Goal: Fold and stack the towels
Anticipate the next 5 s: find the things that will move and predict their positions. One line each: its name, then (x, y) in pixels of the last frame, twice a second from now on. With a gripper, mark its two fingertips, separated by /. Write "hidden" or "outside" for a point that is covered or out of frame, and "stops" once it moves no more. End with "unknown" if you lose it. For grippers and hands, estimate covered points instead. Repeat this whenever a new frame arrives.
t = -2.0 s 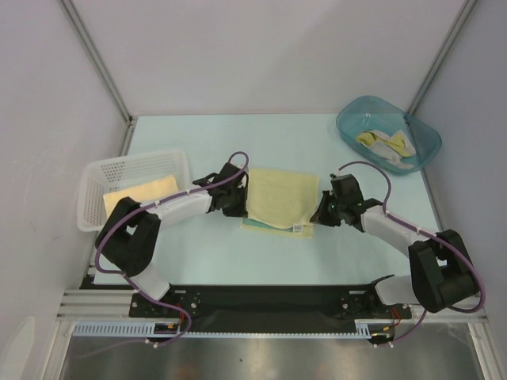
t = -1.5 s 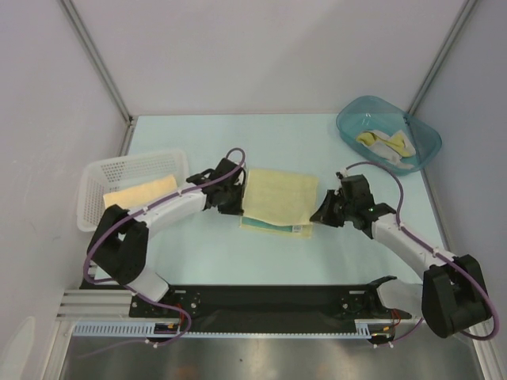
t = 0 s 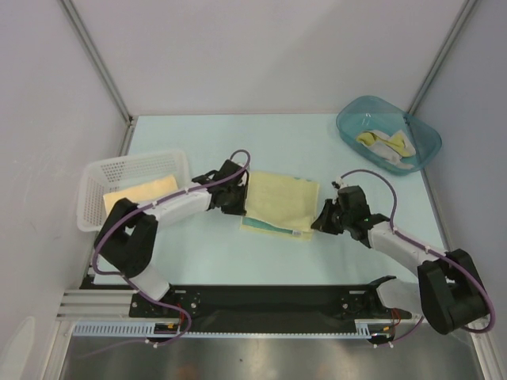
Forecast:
yellow and teal towel: (280, 205) (280, 206) (280, 206) (280, 206) (280, 206) (280, 206) (280, 206) (281, 205) (282, 194) (286, 145) (293, 174)
robot's left gripper: (243, 214)/(243, 214) (241, 224)/(241, 224) (231, 218)/(245, 219) (245, 155)/(256, 159) (248, 159)/(257, 164) (249, 166)/(257, 171) (250, 168)/(258, 174) (257, 172)/(258, 173) (256, 168)/(256, 168) (251, 124)/(251, 124) (251, 150)/(251, 150)
robot's right gripper: (313, 226)/(313, 226) (313, 236)/(313, 236) (312, 227)/(318, 228) (316, 178)/(322, 178) (313, 181)/(319, 180) (316, 185)/(318, 185) (316, 185)/(316, 184) (316, 184)/(316, 184) (318, 177)/(318, 177) (327, 127)/(327, 127) (335, 143)/(335, 143)

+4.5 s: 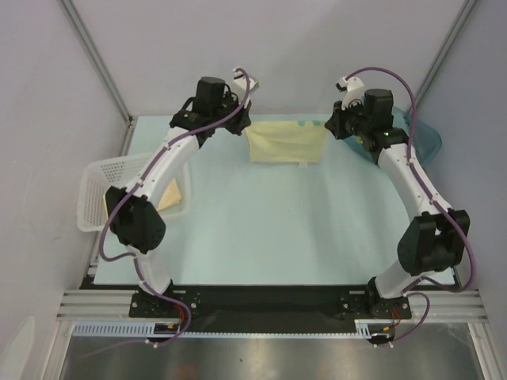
yellow and teal towel: (286, 142) (294, 176) (288, 205) (279, 185) (279, 186) (280, 186) (280, 188) (280, 195) (280, 197) stops
robot's left gripper: (250, 123)/(250, 123) (250, 155)/(250, 155) (255, 178)/(255, 178) (254, 153)/(254, 153) (253, 153)/(253, 153) (251, 156)/(251, 156) (250, 163)/(250, 163) (248, 180)/(248, 180) (250, 193)/(250, 193) (251, 196)/(251, 196) (250, 201)/(250, 201)
robot's right gripper: (327, 125)/(327, 125) (337, 147)/(337, 147) (316, 175)/(316, 175) (311, 156)/(311, 156) (315, 159)/(315, 159) (315, 159)/(315, 159) (314, 167)/(314, 167) (315, 182)/(315, 182) (316, 195)/(316, 195) (312, 202)/(312, 202) (315, 205)/(316, 205)

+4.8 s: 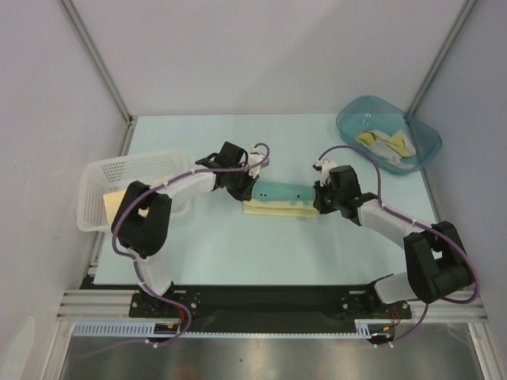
robot's left gripper: (251, 199)/(251, 199) (249, 203)/(252, 206) (248, 203)/(254, 205) (241, 204)/(251, 205) (238, 207)/(247, 206) (243, 209)/(246, 209) (245, 213)/(245, 213) (239, 213)/(248, 211) (250, 176)/(256, 175) (252, 187)/(256, 187) (244, 177)/(253, 177)
robot's right gripper: (315, 204)/(315, 204) (311, 205)/(316, 204) (304, 200)/(308, 200) (313, 207)/(317, 207) (313, 211)/(318, 213) (315, 213)/(315, 213) (315, 213)/(315, 213) (315, 215)/(319, 216) (308, 191)/(312, 192) (301, 209)/(303, 210) (300, 200)/(302, 201)

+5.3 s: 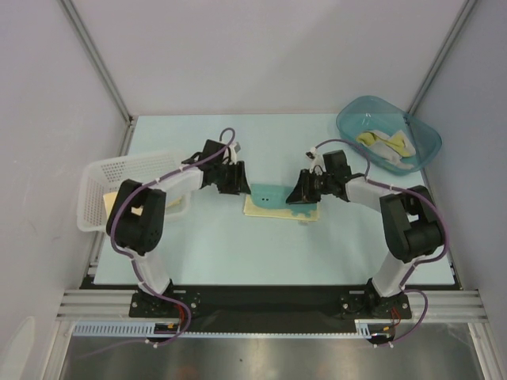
yellow and teal towel: (281, 203) (281, 203) (281, 203) (277, 203) (270, 205) (243, 198) (191, 182) (167, 189) (152, 196) (148, 199) (146, 199)
robot's left gripper: (240, 193)/(250, 192) (244, 200)/(255, 199) (247, 203)/(257, 202) (253, 203)/(256, 203) (242, 205)/(242, 205) (216, 186)/(216, 186) (163, 175)/(163, 175) (125, 190)/(125, 190) (121, 193)/(121, 193) (101, 181)/(120, 178) (189, 145)/(218, 148)
robot's right gripper: (287, 201)/(289, 202) (285, 215)/(286, 216) (285, 215)/(287, 216) (286, 212)/(287, 212) (285, 193)/(300, 196) (291, 192)/(307, 196) (292, 194)/(307, 197) (292, 194)/(308, 198) (294, 193)/(309, 197) (296, 194)/(311, 197) (324, 136)/(348, 144)

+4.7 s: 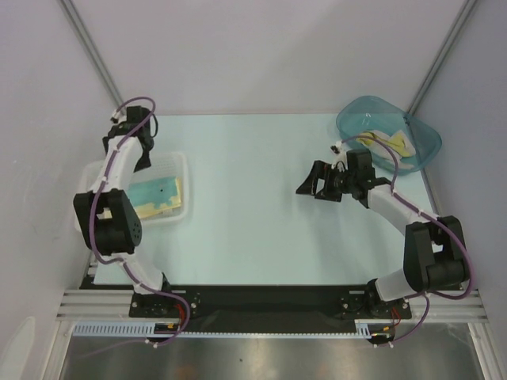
grey and yellow towel: (387, 147) (387, 147) (387, 147) (395, 131) (369, 148) (332, 184) (317, 201) (302, 206) (275, 224) stops
robot's left gripper: (112, 173)/(134, 170) (205, 146)/(234, 151) (226, 160)/(249, 168) (229, 161)/(250, 169) (229, 158)/(251, 166) (221, 172)/(244, 178) (236, 185)/(256, 191) (239, 194)/(258, 198) (229, 187)/(248, 190) (266, 169)/(278, 173) (278, 180)/(289, 182)
robot's right gripper: (297, 191)/(315, 196) (345, 117)/(370, 126) (378, 140)/(396, 152) (400, 119)/(400, 119) (370, 69)/(370, 69) (288, 210)/(297, 209) (358, 178)/(369, 186) (334, 193)/(338, 195) (296, 229)/(302, 229) (328, 204)/(338, 208) (328, 199)/(333, 201)

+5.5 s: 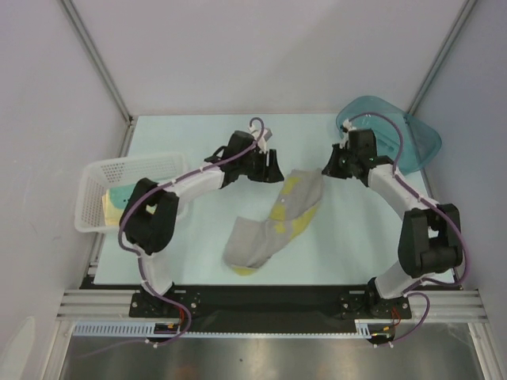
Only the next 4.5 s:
grey and yellow towel: (277, 221) (275, 228) (274, 231) (275, 231) (275, 231) (276, 229) (283, 198) (309, 182) (305, 200) (279, 196)
robot's left gripper: (270, 177)/(283, 179) (231, 150)/(246, 148) (259, 171)/(273, 172) (266, 195)/(275, 201) (277, 201)/(284, 208) (281, 206)/(281, 206) (277, 158)/(277, 158) (266, 151)/(266, 151) (268, 153)/(268, 153) (251, 121)/(251, 121)
robot's right gripper: (323, 172)/(323, 172) (273, 183)/(273, 183) (340, 215)/(340, 215) (342, 210)/(342, 210) (340, 207)/(340, 207) (341, 205)/(341, 205) (329, 150)/(329, 150) (349, 141)/(349, 141) (360, 143)/(360, 143) (312, 131)/(312, 131)

